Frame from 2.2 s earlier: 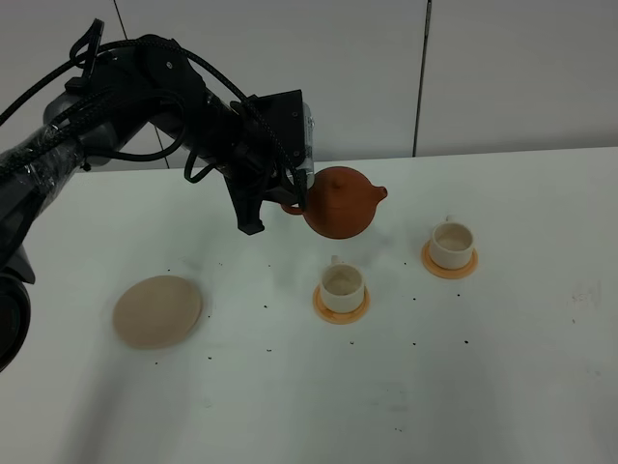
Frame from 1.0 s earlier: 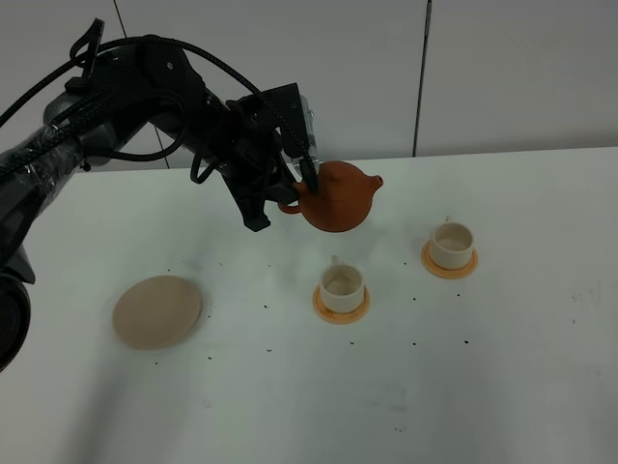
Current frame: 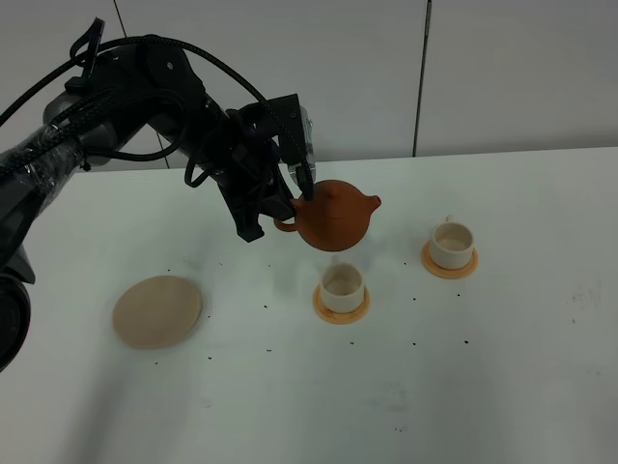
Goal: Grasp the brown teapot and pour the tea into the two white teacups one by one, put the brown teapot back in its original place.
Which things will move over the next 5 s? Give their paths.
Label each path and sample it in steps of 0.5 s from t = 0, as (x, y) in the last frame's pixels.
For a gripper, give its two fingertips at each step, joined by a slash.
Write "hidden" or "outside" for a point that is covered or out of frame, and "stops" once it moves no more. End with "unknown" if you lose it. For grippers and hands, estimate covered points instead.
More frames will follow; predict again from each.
brown teapot: (332, 215) (327, 220) (350, 214) (373, 208) (387, 202) (392, 196) (393, 188) (397, 192) (401, 197) (401, 197) (407, 195)
black robot gripper: (292, 218)/(294, 208) (289, 219)/(292, 210) (312, 213)/(315, 204) (335, 207)/(339, 198) (350, 201)/(354, 193) (356, 196)/(360, 187) (357, 189)/(361, 180) (362, 190)/(366, 181) (368, 191)/(372, 182) (369, 190)/(373, 181) (375, 184)/(379, 176)

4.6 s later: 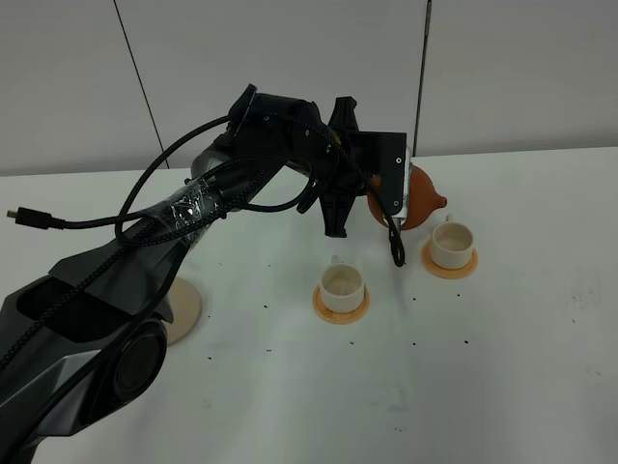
brown teapot: (401, 197) (408, 195) (411, 194) (412, 194) (415, 191) stops
black robot gripper: (369, 189)/(373, 181) (376, 184)/(380, 175) (379, 181)/(383, 173) (382, 180)/(385, 171) (385, 175)/(389, 167) (388, 171)/(392, 162) stops

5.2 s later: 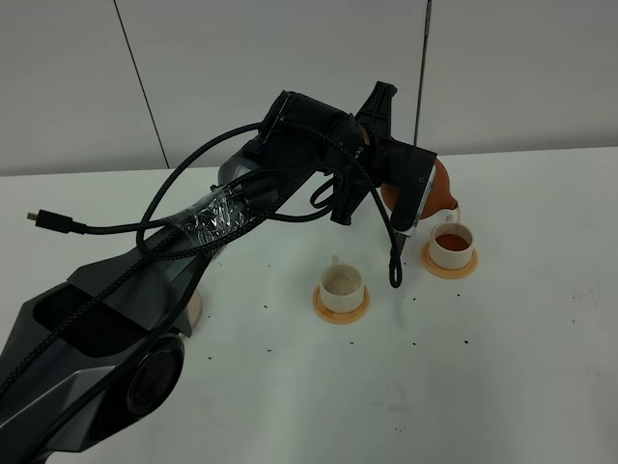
brown teapot: (416, 187) (416, 190) (416, 191) (406, 188) (375, 192) (342, 193) (329, 188) (317, 192) (305, 199) (295, 203) (290, 207)
black robot gripper: (387, 167)/(391, 159) (387, 172)/(391, 163) (385, 176)/(389, 167) (373, 181)/(377, 172) (340, 187)/(344, 179) (306, 190)/(312, 181) (294, 186)/(299, 177) (282, 191)/(287, 182) (268, 200)/(274, 191) (258, 205)/(264, 197) (252, 209)/(258, 200)

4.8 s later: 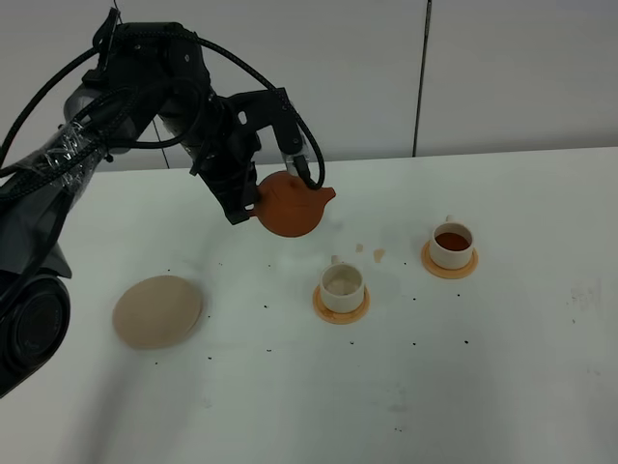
brown teapot: (291, 203) (289, 214) (292, 213) (282, 209) (283, 211) (293, 207) (302, 207) (307, 217) (306, 224) (304, 227) (302, 230)
black robot gripper: (253, 206)/(259, 197) (251, 215)/(257, 207) (255, 216)/(260, 207) (245, 213)/(250, 204) (245, 212)/(249, 203) (255, 204)/(259, 196) (264, 201)/(269, 193) (270, 208)/(274, 200) (270, 212)/(275, 204) stops

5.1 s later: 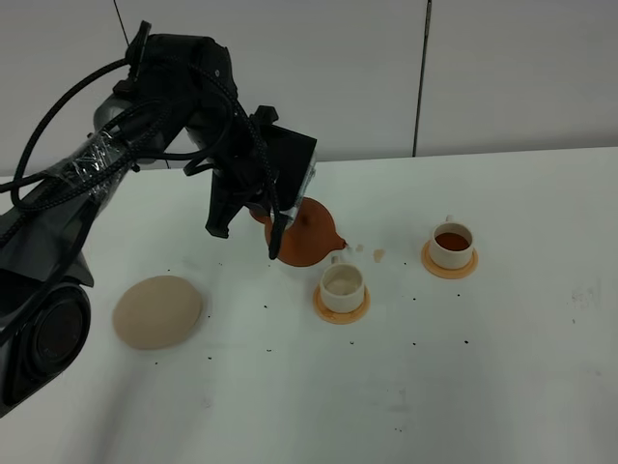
brown teapot: (301, 231) (302, 231) (298, 226) (298, 225) (300, 228) (303, 230) (301, 229) (298, 228) (293, 226) (291, 222) (292, 221)
black robot gripper: (267, 213)/(271, 205) (269, 210)/(274, 203) (265, 204)/(270, 196) (266, 201)/(271, 194) (271, 202)/(275, 194) (275, 203)/(280, 195) (273, 202)/(278, 194) (271, 200)/(276, 192) (267, 197)/(272, 190) (265, 193)/(270, 185) (266, 191)/(271, 183)

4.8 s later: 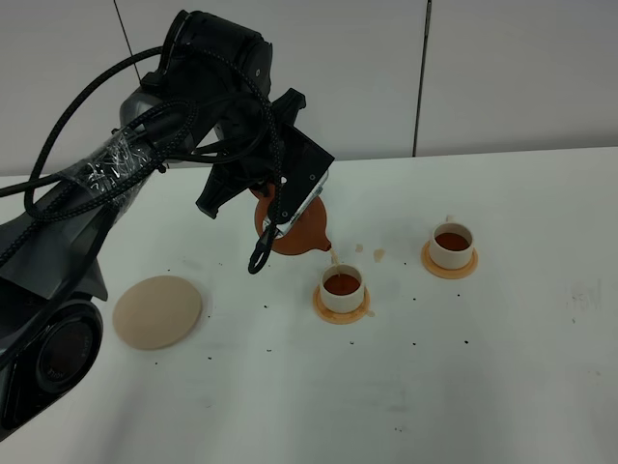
brown teapot: (291, 220) (294, 221) (295, 221) (295, 221) (298, 222) (303, 225) (308, 227) (314, 230) (319, 232) (311, 218) (291, 207)
black robot gripper: (265, 190)/(269, 183) (268, 191)/(273, 184) (269, 191)/(274, 184) (269, 191)/(274, 184) (272, 192)/(277, 185) (277, 195)/(282, 187) (279, 204)/(283, 196) (280, 214)/(285, 206) (282, 223)/(287, 215) (272, 214)/(276, 205) (251, 203)/(256, 195)

